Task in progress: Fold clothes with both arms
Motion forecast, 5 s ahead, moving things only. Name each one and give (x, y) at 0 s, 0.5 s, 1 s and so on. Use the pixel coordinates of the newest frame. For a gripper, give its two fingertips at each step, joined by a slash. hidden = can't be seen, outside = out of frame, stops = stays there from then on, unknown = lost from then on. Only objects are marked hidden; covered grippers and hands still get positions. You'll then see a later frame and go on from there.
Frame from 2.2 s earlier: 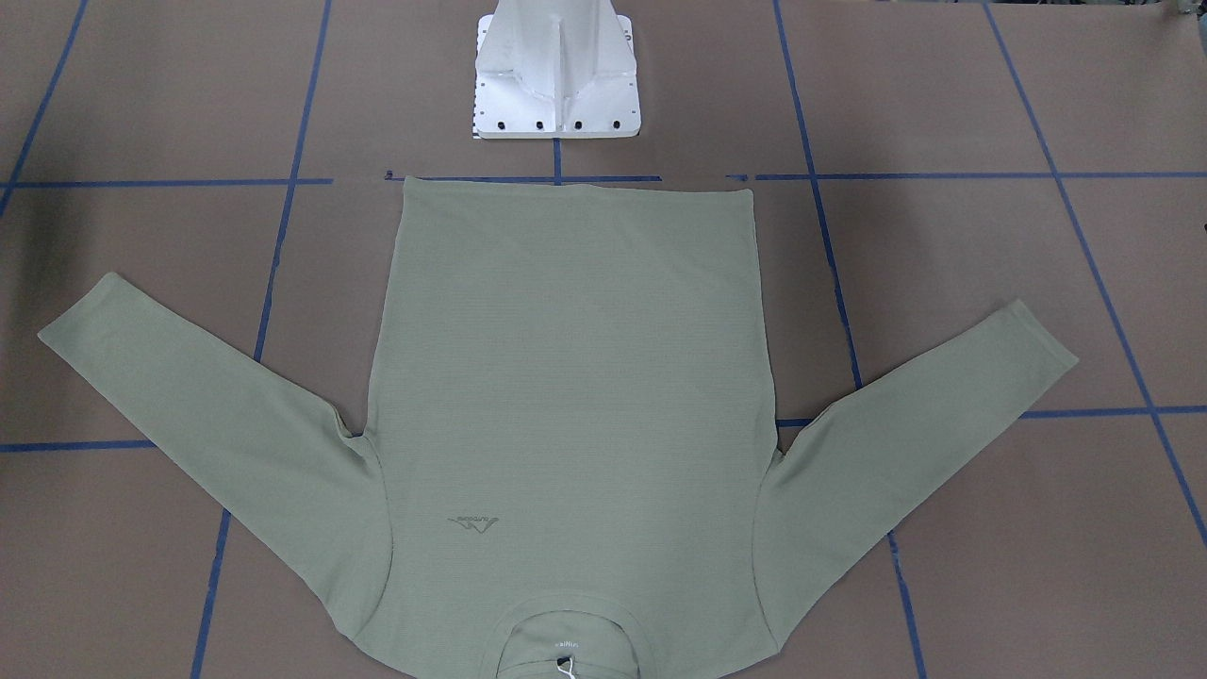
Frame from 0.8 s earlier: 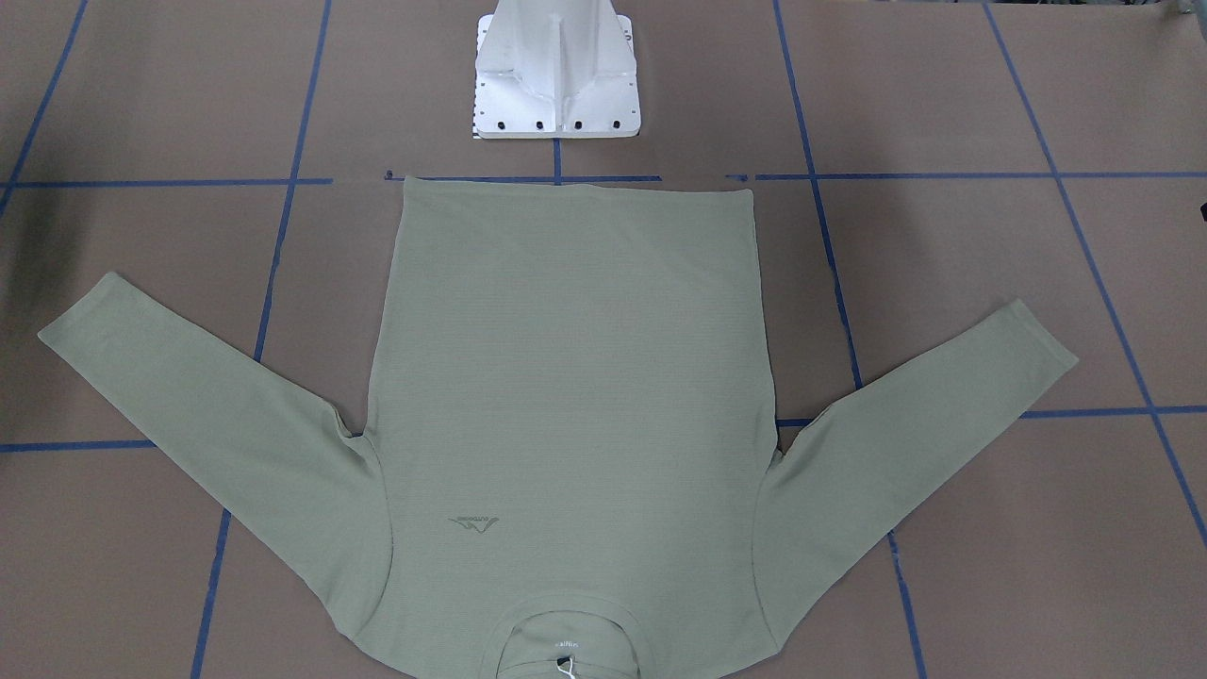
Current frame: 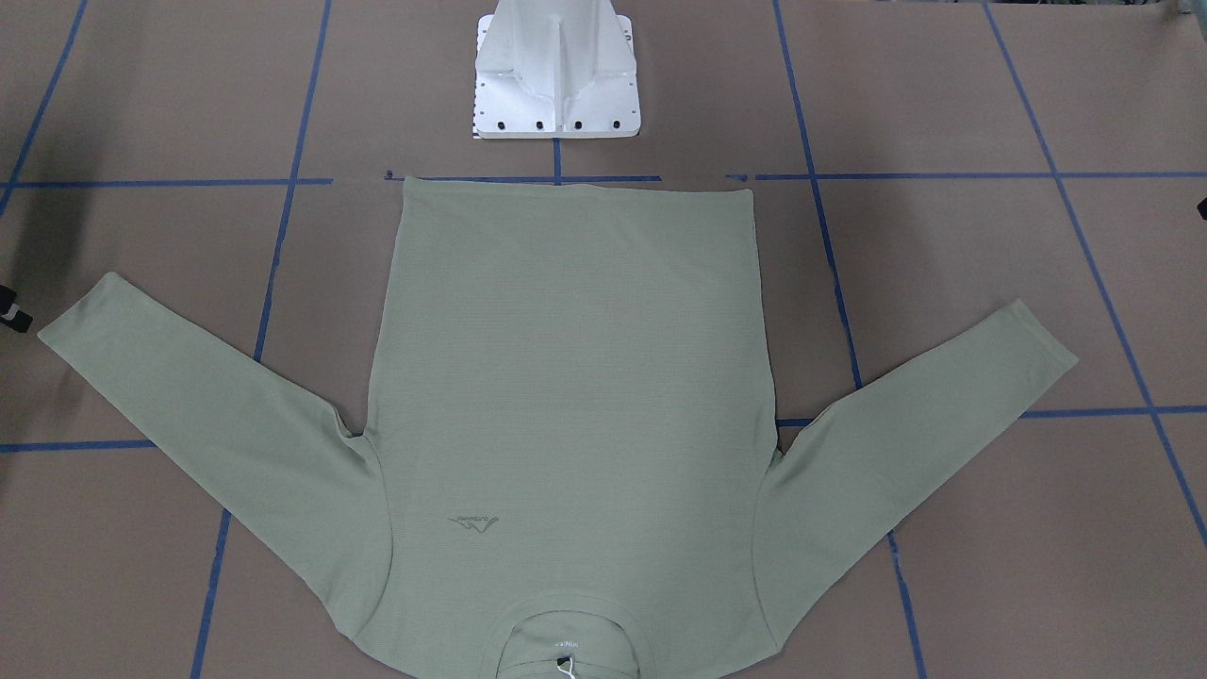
green long-sleeve shirt: (566, 441) (566, 441) (566, 441) (566, 441) (566, 441) (566, 441) (566, 441) (567, 441) (568, 441) (586, 443) (605, 444)
robot's left gripper: outside/(1204, 216) outside/(1200, 205) outside/(1197, 198) outside/(1195, 195) outside/(1194, 193) outside/(1193, 191) outside/(1193, 191) outside/(1193, 191) outside/(1193, 189) outside/(1188, 185) outside/(1184, 180)
robot's right gripper: (28, 327)/outside (30, 334)/outside (52, 338)/(2, 338) (66, 342)/(19, 343) (67, 337)/(23, 337) (69, 336)/(31, 335) (67, 335)/(34, 335) (58, 335)/(46, 335) (62, 330)/(60, 330) (160, 309)/(158, 309) (404, 320)/(402, 319)

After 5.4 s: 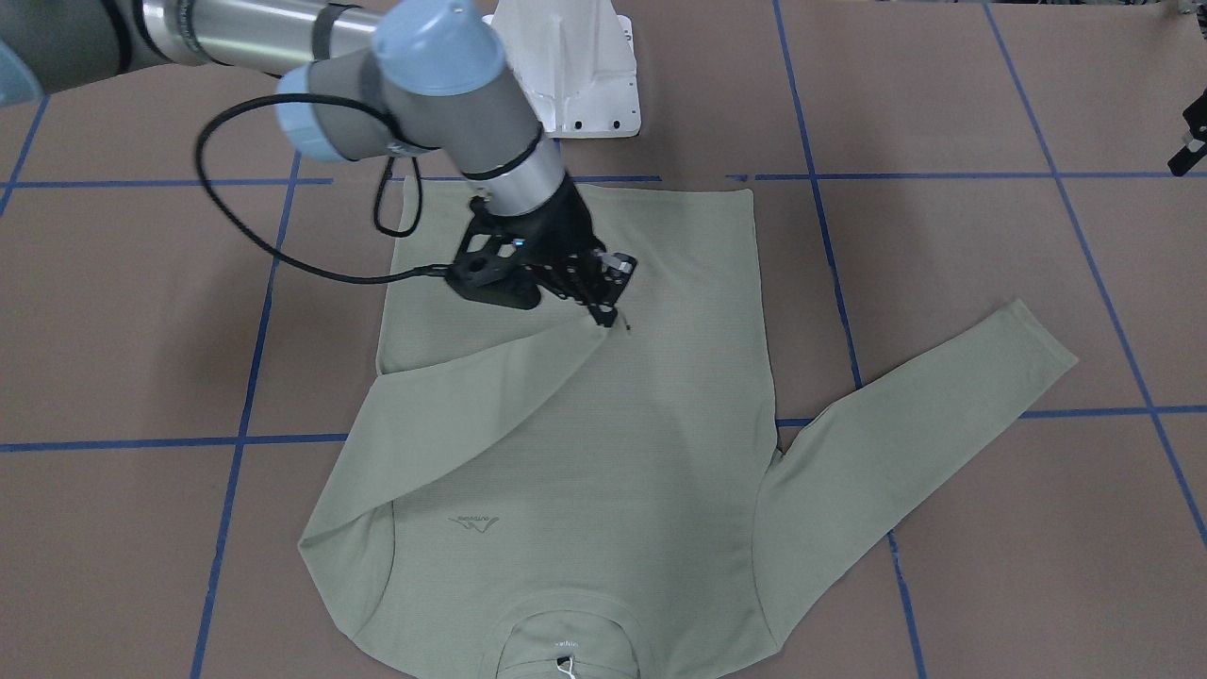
robot's left gripper: outside/(1175, 173) outside/(1171, 175) (1164, 231)/(1094, 210) (1140, 313)/(1079, 300) (1125, 348)/(1075, 339) (1107, 356)/(1063, 346) (1086, 359)/(1044, 350) (1079, 359)/(1040, 351) (1075, 359)/(1046, 353) (1060, 358)/(1059, 358) (1019, 345)/(1019, 345)
robot's right gripper: (605, 323)/(603, 323) (735, 337)/(733, 337) (797, 337)/(749, 333) (715, 325)/(646, 319) (565, 312)/(504, 302) (501, 295)/(443, 285) (493, 288)/(435, 280) (492, 288)/(435, 280) (492, 288)/(434, 280) (489, 284)/(431, 274) (482, 285)/(423, 274)

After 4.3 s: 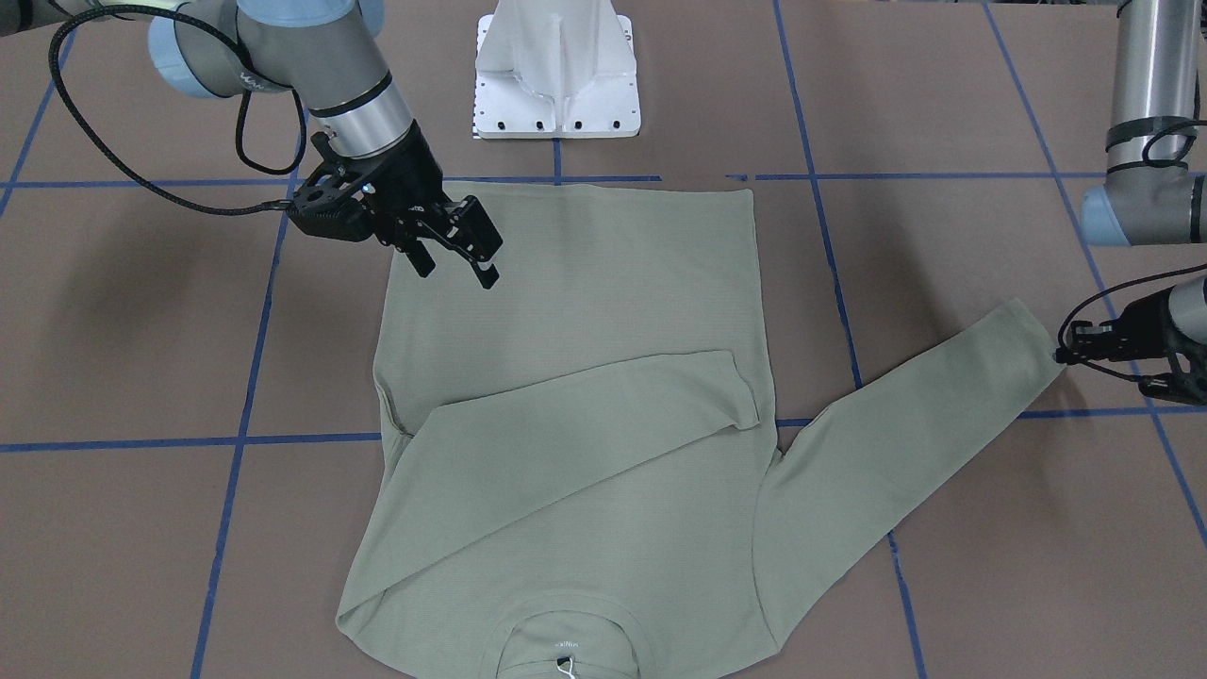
green long-sleeve shirt: (622, 445) (614, 447) (606, 448) (596, 448) (586, 445) (575, 443) stops
robot's left gripper: (1065, 359)/(1055, 357) (1043, 354)/(1043, 354) (955, 334)/(955, 334) (710, 312)/(709, 312) (515, 345)/(514, 345) (401, 369)/(400, 369) (429, 369)/(375, 358) (613, 342)/(556, 325) (720, 286)/(667, 266) (733, 279)/(679, 260) (733, 279)/(679, 260)
robot's right gripper: (490, 286)/(432, 276) (488, 283)/(429, 272) (448, 292)/(388, 282) (307, 299)/(245, 288) (242, 297)/(175, 286) (227, 294)/(159, 284) (234, 295)/(166, 285) (352, 265)/(297, 251) (445, 202)/(403, 189) stops

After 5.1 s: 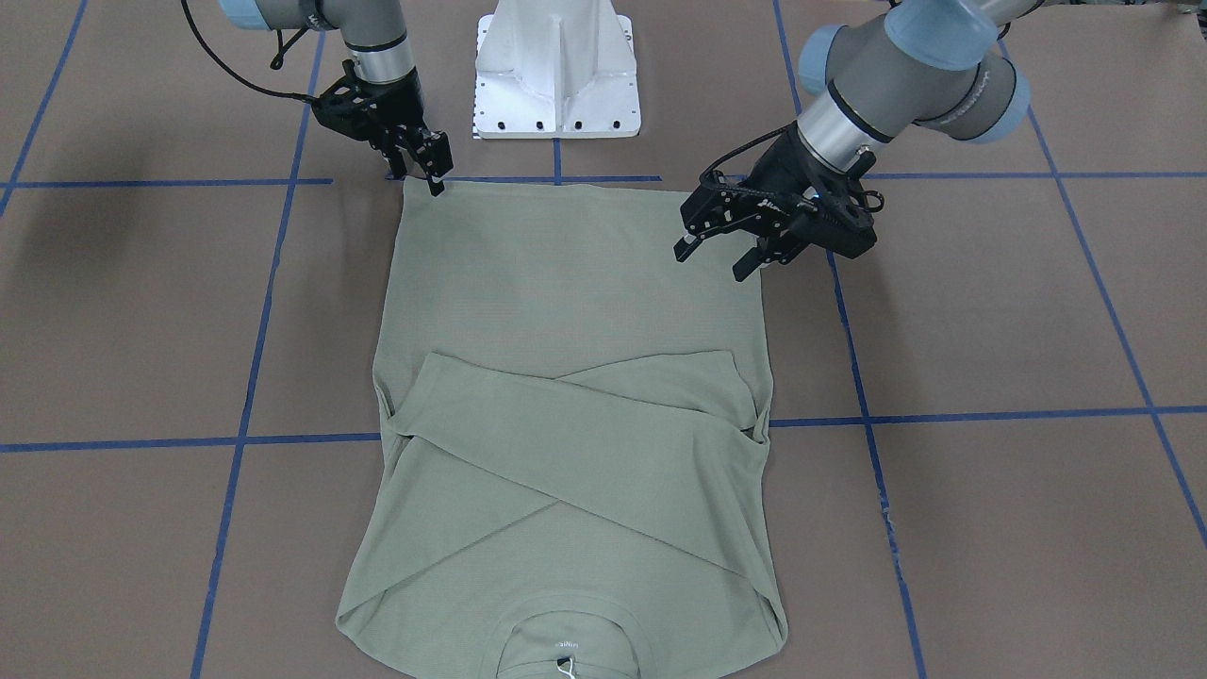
green long-sleeve shirt: (570, 441) (570, 441) (570, 441) (570, 441) (570, 441) (570, 441) (570, 441) (570, 441) (569, 436) (564, 411) (560, 387)
robot's left gripper: (732, 278)/(678, 259) (731, 275)/(677, 256) (741, 253)/(690, 241) (788, 201)/(742, 201) (776, 189)/(733, 195) (769, 198)/(730, 203) (767, 201)/(733, 206) (759, 199)/(730, 203) (741, 201)/(740, 201) (720, 156)/(718, 156) (699, 111)/(697, 111)
robot's right gripper: (439, 195)/(404, 179) (425, 190)/(414, 185) (419, 184)/(418, 183) (422, 178)/(421, 178) (423, 176)/(422, 175) (424, 175)/(423, 174) (424, 175)/(422, 175) (423, 176)/(422, 175) (422, 176)/(421, 175) (407, 168)/(406, 167) (374, 134)/(373, 133)

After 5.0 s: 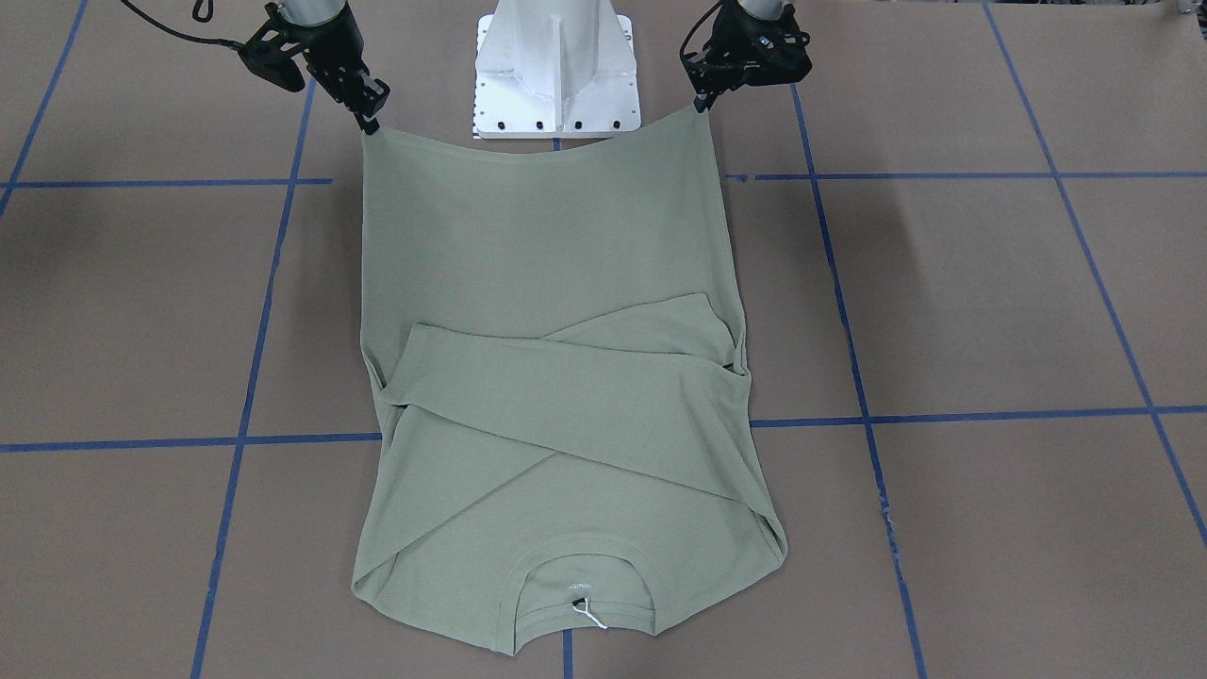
green long-sleeve shirt: (560, 387) (560, 385) (561, 411) (563, 441) (564, 468) stops
robot's left gripper: (699, 112)/(697, 112) (702, 117)/(700, 117) (727, 216)/(725, 216) (783, 335)/(781, 335) (799, 418)/(797, 419) (807, 468)/(806, 468) (803, 488)/(801, 488) (810, 497)/(805, 498) (834, 495)/(793, 502) (829, 444)/(769, 441) (833, 427)/(774, 422)
robot's right gripper: (374, 134)/(373, 134) (368, 155)/(367, 154) (378, 247)/(376, 247) (338, 363)/(336, 362) (341, 459)/(339, 458) (350, 507)/(349, 506) (353, 529)/(352, 527) (345, 534)/(343, 533) (361, 538)/(333, 521) (379, 439)/(319, 413) (390, 362)/(343, 333)

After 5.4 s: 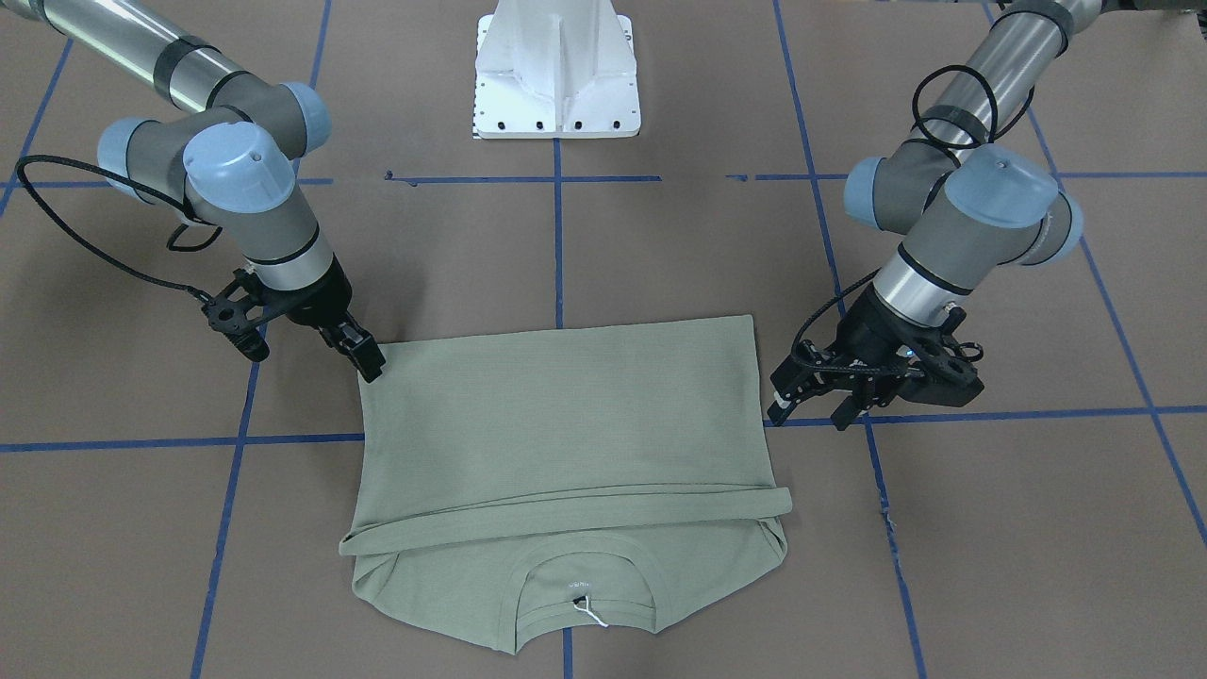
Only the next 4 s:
green long-sleeve shirt: (564, 477) (564, 477) (564, 477) (561, 474) (550, 462) (539, 450) (508, 400) (471, 337) (434, 273)
robot's left gripper: (833, 427)/(774, 422) (832, 428)/(773, 424) (833, 428)/(776, 424) (837, 429)/(779, 426) (839, 429)/(780, 427) (837, 426)/(779, 423) (832, 386)/(776, 379) (773, 327)/(721, 319) (737, 288)/(684, 284)
robot's right gripper: (375, 377)/(339, 345) (379, 373)/(347, 341) (388, 364)/(361, 337) (377, 366)/(361, 350) (370, 361)/(364, 355) (357, 318)/(355, 317) (358, 181)/(357, 181) (366, 90)/(365, 89) (374, 90)/(351, 76)

